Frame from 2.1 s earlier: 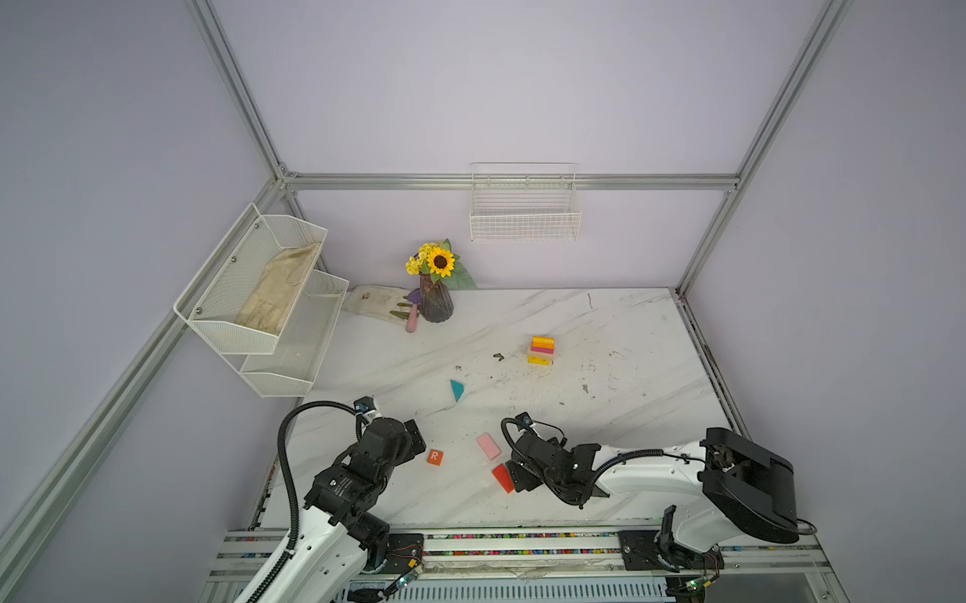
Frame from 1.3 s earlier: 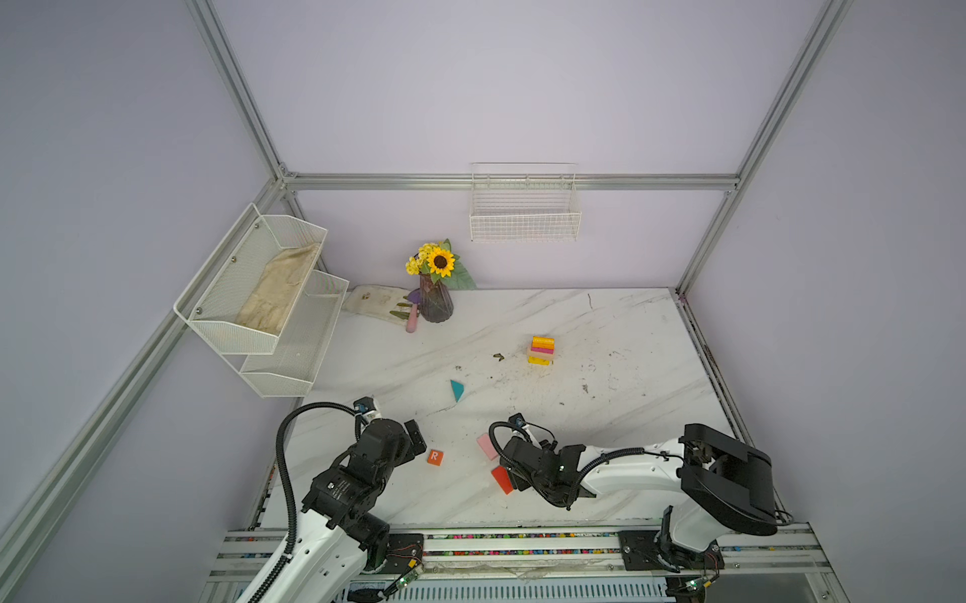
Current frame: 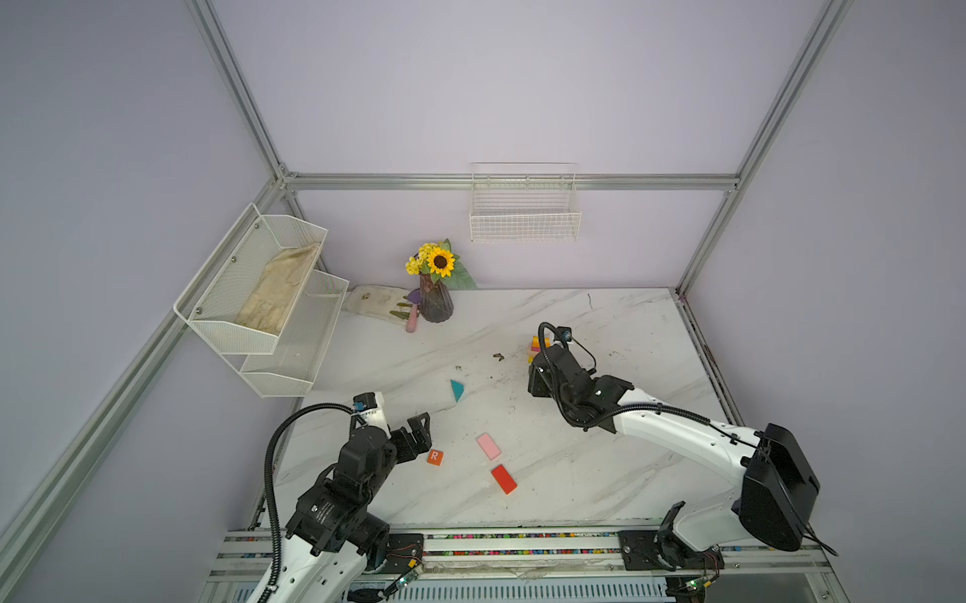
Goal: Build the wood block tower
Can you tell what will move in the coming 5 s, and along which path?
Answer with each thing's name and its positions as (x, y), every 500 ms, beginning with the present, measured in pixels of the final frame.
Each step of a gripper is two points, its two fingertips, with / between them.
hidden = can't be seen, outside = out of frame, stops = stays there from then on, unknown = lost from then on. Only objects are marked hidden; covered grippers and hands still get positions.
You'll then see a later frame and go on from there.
right gripper: (533, 395)/(530, 381) (533, 356)/(532, 345) (530, 341)/(530, 331) stops

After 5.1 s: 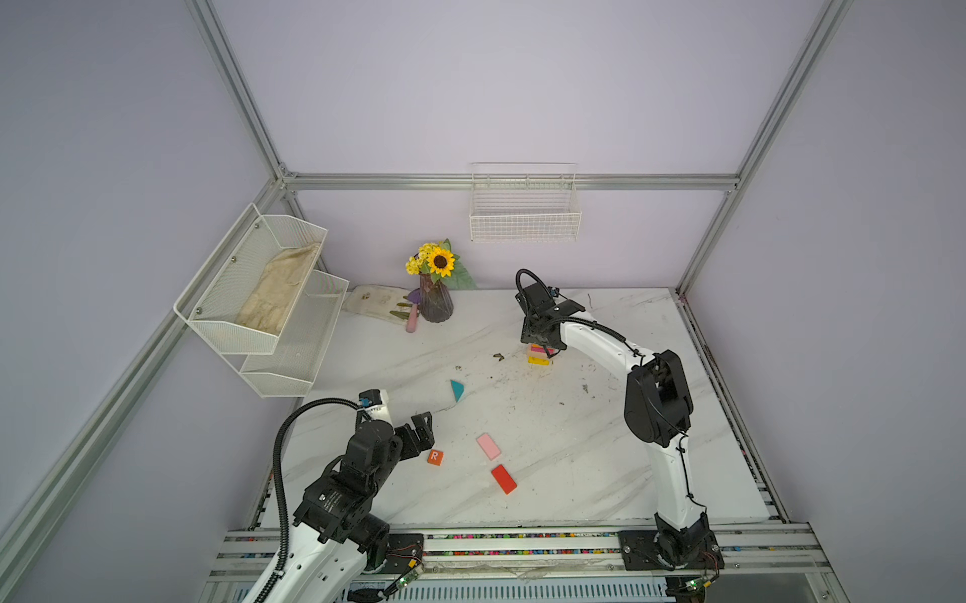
right gripper: (524, 342)/(527, 329) (536, 345)/(539, 326) (513, 426)/(509, 404) (499, 475)/(490, 452) (497, 477)/(488, 455) (496, 474)/(487, 452) (500, 464)/(491, 441) (494, 463)/(486, 438) (477, 458)/(471, 433) (477, 458)/(472, 440) (481, 457)/(477, 441)

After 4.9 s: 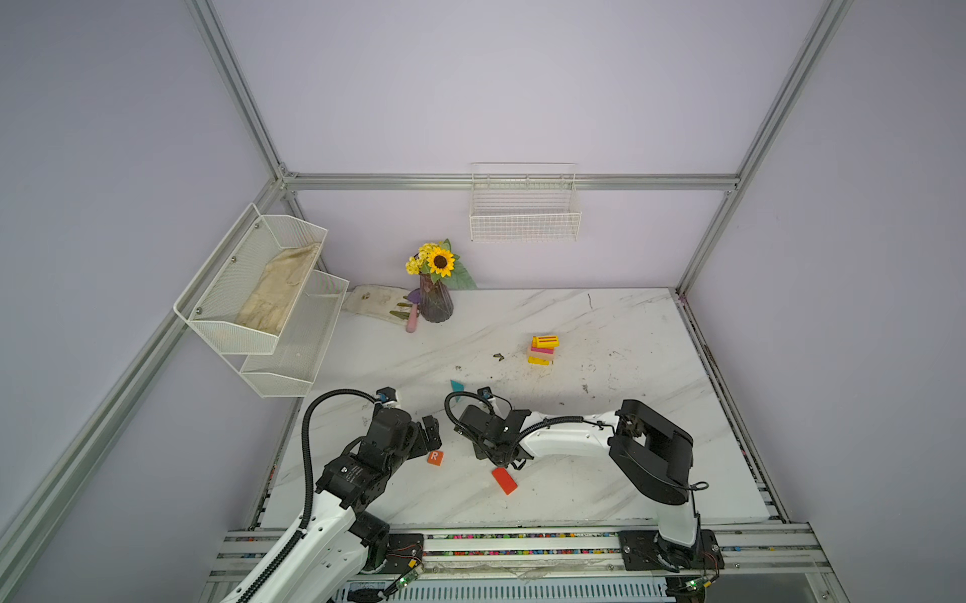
right gripper: (478, 458)/(474, 442) (489, 454)/(485, 439) (527, 407)/(524, 393) (533, 384)/(531, 370) (534, 364)/(533, 349) (534, 347)/(534, 332) (536, 345)/(536, 330) (535, 346)/(533, 330) stops

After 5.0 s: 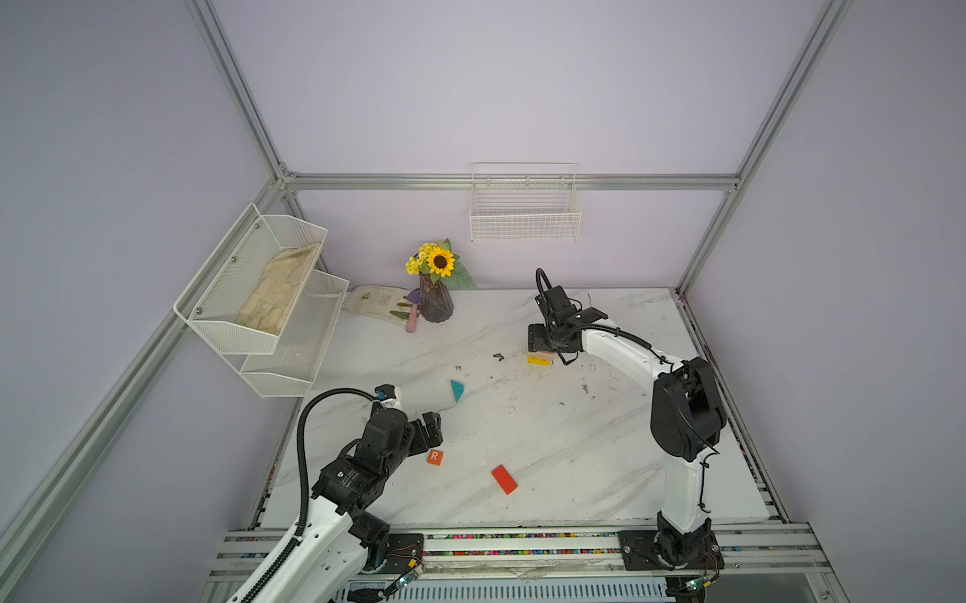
left gripper: (424, 415)/(439, 415) (486, 382)/(496, 387) (520, 353)/(529, 359) (523, 335)/(529, 343) (520, 327)/(525, 336) (524, 326)/(529, 336) (525, 327)/(531, 338) (518, 310)/(526, 321) (512, 326)/(518, 338) (517, 325)/(524, 336) (521, 324)/(529, 335)
right gripper: (530, 351)/(530, 327) (568, 348)/(570, 324) (586, 349)/(587, 336) (576, 349)/(576, 342) (562, 348)/(562, 341) (550, 345)/(550, 339) stops

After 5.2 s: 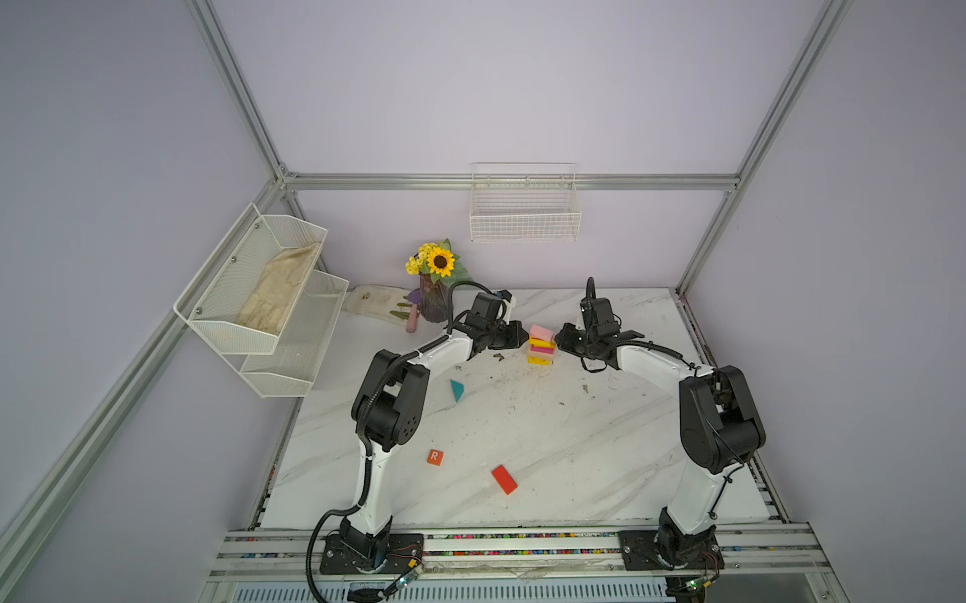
yellow block with red stripes: (540, 341) (540, 341) (540, 341) (540, 339) (540, 340) (540, 342) (540, 342) (539, 342) (537, 346) (536, 361) (518, 398)

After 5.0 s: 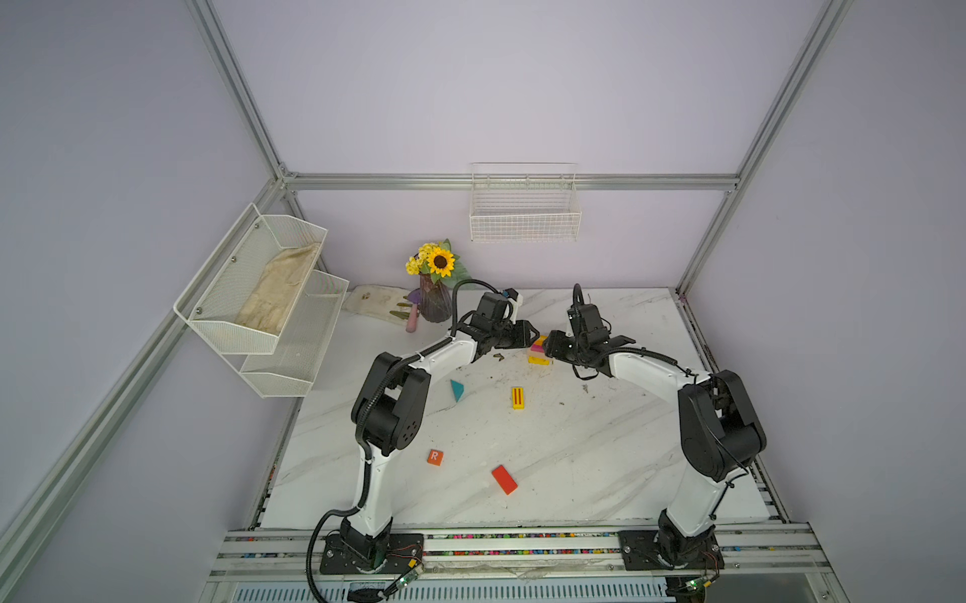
left gripper: (530, 323)/(540, 335) (509, 331)/(518, 339) (500, 335)/(509, 343) (500, 338)/(509, 345) (502, 339)/(511, 347) (508, 338)/(517, 347) (525, 328)/(534, 338) (533, 327)/(542, 338) (515, 324)/(524, 333) (445, 325)/(455, 331) (401, 366)/(411, 384)
right gripper: (543, 350)/(543, 341) (545, 330)/(545, 321) (542, 328)/(543, 318) (539, 333)/(540, 323) (539, 334)/(539, 325) (545, 333)/(546, 322) (560, 347)/(559, 338) (558, 351)/(557, 342) (546, 362)/(543, 349) (507, 394)/(502, 375) (506, 415)/(501, 392)

